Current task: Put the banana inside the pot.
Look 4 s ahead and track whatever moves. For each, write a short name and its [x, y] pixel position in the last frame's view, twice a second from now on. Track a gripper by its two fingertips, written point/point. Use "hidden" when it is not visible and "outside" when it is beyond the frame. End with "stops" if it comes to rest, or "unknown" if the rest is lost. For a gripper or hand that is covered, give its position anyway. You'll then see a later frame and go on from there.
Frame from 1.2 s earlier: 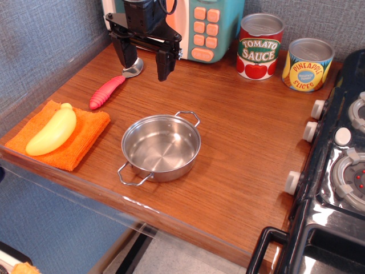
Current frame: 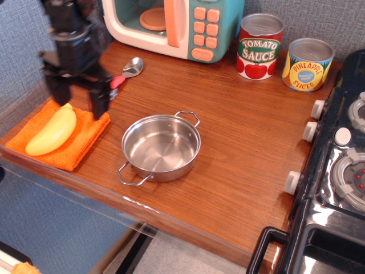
yellow toy banana: [55, 132] [52, 132] [50, 132] [55, 121] [88, 114] [154, 121] [169, 130] [171, 139] [172, 144]
black robot gripper: [63, 105]/[99, 118] [52, 115]/[84, 128] [41, 125]/[69, 137] [44, 117]/[71, 128] [79, 109]/[106, 121] [147, 118]/[172, 132] [150, 111]/[178, 127] [136, 100]/[169, 117] [114, 93]/[149, 110]

